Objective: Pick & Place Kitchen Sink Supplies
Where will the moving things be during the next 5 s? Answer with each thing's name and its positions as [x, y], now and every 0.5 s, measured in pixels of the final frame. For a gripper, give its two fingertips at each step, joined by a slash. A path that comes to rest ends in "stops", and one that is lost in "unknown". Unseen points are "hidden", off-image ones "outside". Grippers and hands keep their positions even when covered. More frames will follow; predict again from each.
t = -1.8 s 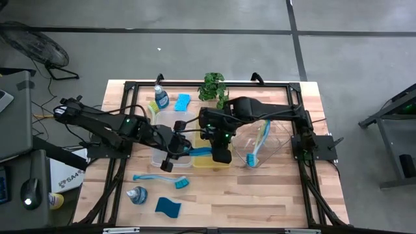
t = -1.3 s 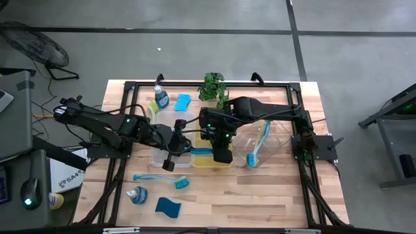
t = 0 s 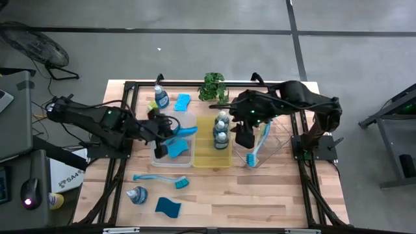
blue sponge: [185, 132] [176, 131] stops
robot's left gripper: [176, 133]/[176, 133] [167, 130]/[167, 130] [168, 132]/[168, 132] [170, 129]/[170, 129] [170, 132]/[170, 132] [168, 130]/[171, 133] [169, 129]/[172, 132] [174, 125]/[176, 128] [171, 145]/[172, 149] [160, 175]/[160, 180] [155, 201]/[154, 207]
robot's right gripper: [231, 131]/[233, 122] [231, 131]/[233, 122] [231, 132]/[233, 124] [231, 133]/[233, 125] [231, 132]/[233, 124] [231, 132]/[233, 124] [231, 132]/[233, 124] [232, 137]/[233, 129] [233, 140]/[235, 132] stops

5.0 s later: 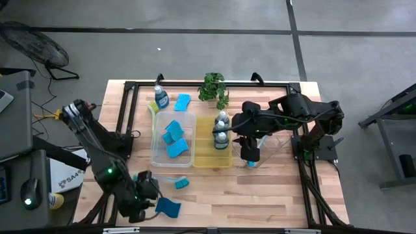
blue sponge: [168, 207] [168, 207] [168, 207] [168, 207] [168, 207] [169, 207] [172, 206] [183, 203] [194, 201] [205, 184] [217, 168]
robot's left gripper: [155, 201]/[154, 207] [157, 207]/[157, 214] [160, 205]/[158, 218] [161, 202]/[160, 215] [163, 201]/[162, 209] [162, 205]/[162, 205] [163, 204]/[163, 205] [166, 212]/[166, 212] [183, 201]/[183, 202] [195, 178]/[195, 178] [211, 164]/[211, 164]
robot's right gripper: [234, 141]/[235, 133] [235, 142]/[235, 134] [236, 144]/[236, 136] [236, 144]/[236, 136] [235, 144]/[235, 136] [235, 144]/[235, 136] [236, 144]/[236, 136] [236, 143]/[236, 135] [231, 147]/[229, 139] [232, 155]/[230, 146] [243, 151]/[241, 142]

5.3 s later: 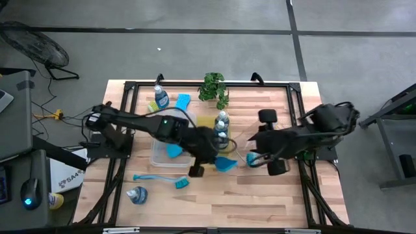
blue sponge: [225, 163] [223, 142] [214, 138] [210, 140] [209, 142] [210, 139] [211, 137] [211, 135] [210, 133] [187, 133] [177, 118]
robot's left gripper: [217, 161]/[217, 162] [219, 143]/[219, 143] [211, 142]/[211, 142] [210, 143]/[209, 144] [209, 144]/[209, 145] [209, 144]/[208, 146] [211, 141]/[209, 145] [203, 125]/[200, 136] [169, 115]/[168, 126] [163, 120]/[162, 129] [173, 123]/[172, 132]
robot's right gripper: [250, 149]/[249, 141] [250, 148]/[250, 139] [231, 143]/[231, 131] [213, 150]/[212, 135] [212, 144]/[211, 135] [212, 139]/[212, 138] [212, 135]/[212, 135] [218, 128]/[218, 128] [213, 130]/[213, 130] [189, 130]/[189, 130] [182, 113]/[182, 113]

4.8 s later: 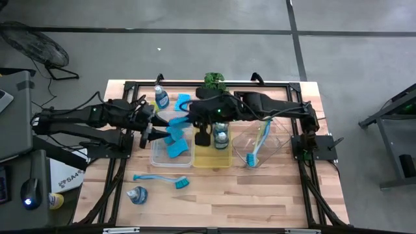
blue sponge: [180, 122] [172, 109] [169, 106] [169, 106] [170, 108] [170, 110] [172, 114] [173, 122] [173, 130] [172, 138] [172, 141]
robot's left gripper: [171, 125]/[170, 134] [173, 112]/[174, 121] [170, 103]/[169, 114] [166, 102]/[165, 110] [169, 108]/[169, 112] [169, 110]/[169, 111] [168, 116]/[168, 116] [170, 125]/[170, 125] [173, 132]/[173, 133] [170, 132]/[174, 135] [168, 122]/[171, 126]
robot's right gripper: [183, 120]/[183, 120] [176, 106]/[176, 106] [173, 101]/[173, 101] [174, 102]/[174, 102] [174, 103]/[174, 103] [174, 107]/[175, 104] [199, 101]/[204, 89] [230, 97]/[235, 85] [248, 89]/[254, 77] [267, 90]/[271, 77] [272, 98]/[274, 85]

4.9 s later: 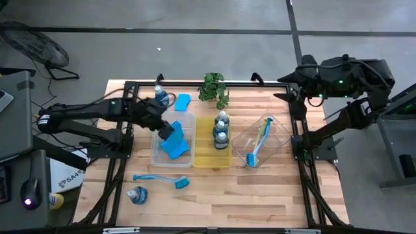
robot's left gripper: [170, 126]/[174, 129] [157, 135]/[158, 140] [145, 156]/[145, 161] [136, 164]/[138, 169] [131, 184]/[136, 186] [128, 192]/[139, 195] [127, 192]/[139, 195] [125, 196]/[136, 199] [126, 200]/[138, 202] [127, 201]/[137, 202] [129, 196]/[138, 197]
robot's right gripper: [272, 95]/[276, 82] [266, 97]/[270, 85] [255, 104]/[259, 93] [254, 112]/[257, 100] [259, 128]/[258, 115] [267, 140]/[263, 126] [277, 145]/[272, 130] stops

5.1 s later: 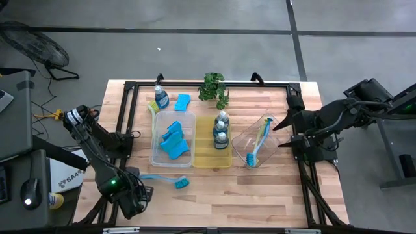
robot's left gripper: [129, 194]/[138, 195] [134, 192]/[143, 193] [136, 194]/[144, 195] [135, 193]/[143, 194] [136, 193]/[142, 194] [136, 193]/[139, 193] [137, 194]/[138, 194] [138, 198]/[139, 198] [130, 199]/[134, 202] [131, 186]/[137, 189] [127, 181]/[135, 185]
robot's right gripper: [278, 146]/[273, 131] [278, 146]/[273, 131] [278, 146]/[273, 131] [278, 146]/[273, 131] [277, 145]/[273, 130] [277, 145]/[273, 130] [277, 145]/[273, 130] [277, 145]/[273, 130] [274, 146]/[269, 131] [249, 151]/[245, 135] [241, 144]/[239, 129]

